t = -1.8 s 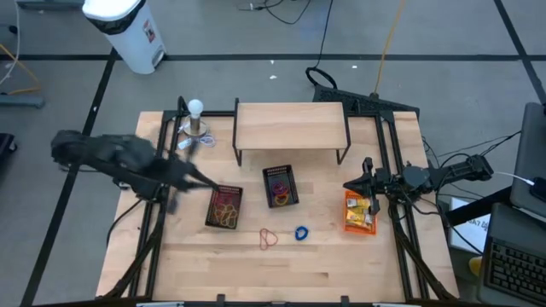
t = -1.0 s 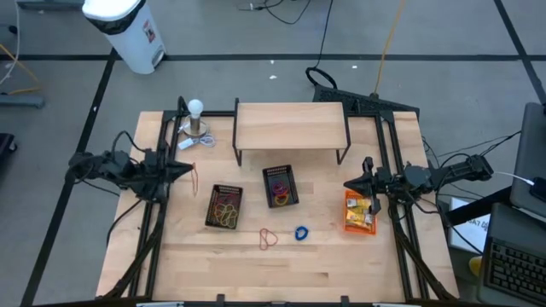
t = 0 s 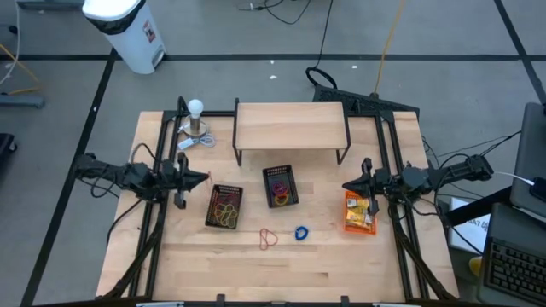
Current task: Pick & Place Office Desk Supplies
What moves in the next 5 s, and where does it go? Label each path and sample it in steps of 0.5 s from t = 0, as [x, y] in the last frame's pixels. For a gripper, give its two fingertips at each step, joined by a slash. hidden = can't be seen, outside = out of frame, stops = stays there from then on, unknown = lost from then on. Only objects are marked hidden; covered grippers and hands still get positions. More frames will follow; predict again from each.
red rubber band: [209, 179] [218, 169] [226, 205] stops
robot's left gripper: [208, 176]/[208, 176] [218, 178]/[218, 178] [226, 199]/[226, 199] [226, 208]/[226, 210] [226, 190]/[225, 201] [207, 170]/[207, 171] [211, 177]/[211, 177] stops
robot's right gripper: [344, 185]/[344, 185] [344, 184]/[344, 184] [344, 183]/[344, 183] [344, 184]/[344, 184] [344, 184]/[344, 184] [345, 183]/[345, 183] [346, 181]/[346, 181] [327, 190]/[327, 190] [311, 223]/[310, 215] [304, 241]/[302, 233] [303, 239]/[302, 234]

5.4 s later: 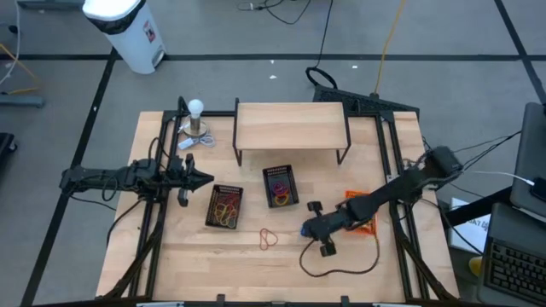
blue hair tie: [304, 231] [325, 205] [346, 178] [345, 177] [343, 173] [310, 178] [277, 188] [284, 197] stops
robot's left gripper: [214, 178]/[214, 179] [214, 173]/[214, 174] [214, 173]/[214, 174] [214, 172]/[214, 173] [214, 172]/[214, 173] [214, 172]/[214, 173] [214, 173]/[214, 174] [214, 173]/[214, 174] [214, 173]/[214, 174] [216, 175]/[216, 175] [236, 195]/[236, 195]
robot's right gripper: [305, 236]/[305, 235] [320, 210]/[319, 209] [346, 183]/[346, 183] [346, 183]/[346, 183] [343, 178]/[343, 177] [300, 184]/[300, 183] [284, 191]/[284, 191] [282, 195]/[283, 185] [320, 176]/[319, 171] [345, 174]/[345, 174] [347, 172]/[347, 172]

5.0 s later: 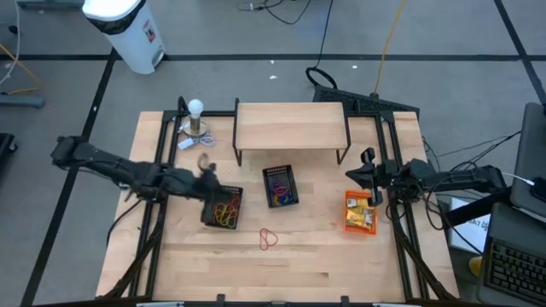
red rubber band: [268, 239] [268, 239] hidden hidden hidden [234, 217] [224, 203] [212, 187] [206, 177] [206, 180] [212, 176]
robot's left gripper: [236, 195]/[236, 195] [261, 233]/[258, 241] [273, 242]/[267, 251] [268, 239]/[264, 245] [266, 243]/[265, 243] [246, 219]/[246, 219] [221, 194]/[221, 194] [208, 180]/[208, 180] [201, 173]/[201, 173] [201, 174]/[201, 174] [208, 173]/[208, 173]
robot's right gripper: [347, 172]/[347, 172] [344, 175]/[344, 175] [340, 178]/[340, 178] [340, 178]/[340, 178] [340, 179]/[340, 179] [340, 178]/[340, 178] [341, 178]/[341, 178] [341, 184]/[341, 184] [341, 183]/[341, 183] [341, 182]/[341, 182] [340, 176]/[340, 176]

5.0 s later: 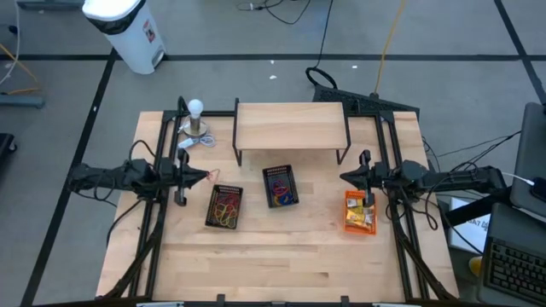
red rubber band: [212, 176] [212, 180] [213, 180] [213, 181] [214, 180] [215, 179] [216, 177] [224, 188] [228, 199] [228, 205] [228, 209]
robot's left gripper: [208, 173]/[208, 173] [210, 174]/[210, 174] [209, 174]/[209, 174] [211, 176]/[211, 176] [209, 177]/[209, 177] [201, 171]/[201, 171] [210, 170]/[210, 170] [227, 180]/[227, 180] [226, 195]/[226, 195] [223, 205]/[223, 205] [224, 204]/[224, 209]

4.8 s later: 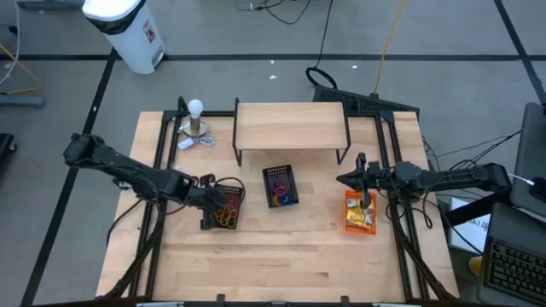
red rubber band: [228, 205] [228, 205] [228, 205] [228, 205] [228, 205] [228, 205] [228, 205] [228, 206] [227, 206] [232, 201] [237, 196]
red rubber band: [228, 209] [228, 210] [227, 210] [227, 208] [227, 208] [227, 208] [227, 208] [227, 209] [226, 209] [231, 205] [236, 200]
black basket of rubber bands: [224, 206] [224, 206] [224, 206] [224, 206] [224, 206] [224, 206] [224, 206] [224, 208] [223, 207] [227, 203] [232, 198]
robot's left gripper: [224, 205]/[224, 207] [224, 200]/[224, 213] [224, 194]/[224, 215] [221, 199]/[220, 220] [220, 198]/[219, 220] [224, 217]/[220, 239] [223, 221]/[220, 236] [222, 227]/[221, 231] [221, 228]/[221, 228] [222, 224]/[222, 224] [227, 219]/[227, 219]

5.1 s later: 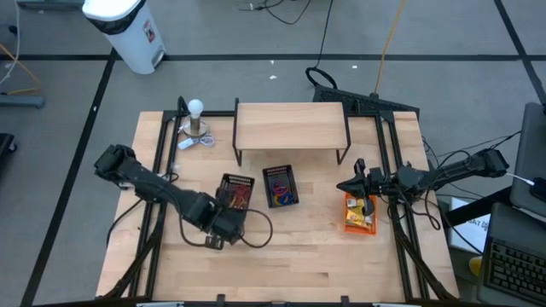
red rubber band: [238, 195] [246, 185] [248, 179] [250, 173] [253, 169] [256, 162] [256, 156] [257, 154] [257, 167] [258, 170] [259, 153]
red rubber band: [237, 199] [245, 188] [247, 182] [249, 177] [253, 172] [255, 165] [256, 159] [256, 157] [256, 171] [257, 173] [258, 156]
black basket of rubber bands: [233, 197] [241, 187] [243, 181] [245, 175] [248, 171] [251, 164] [251, 158] [252, 155] [252, 169] [253, 171] [254, 154]
robot's left gripper: [228, 218]/[228, 218] [236, 209]/[236, 209] [238, 202]/[238, 202] [240, 196]/[240, 196] [244, 192]/[244, 192] [246, 185]/[246, 185] [248, 178]/[248, 178] [248, 174]/[248, 174] [248, 190]/[248, 190] [249, 192]/[249, 192] [250, 175]/[250, 175]

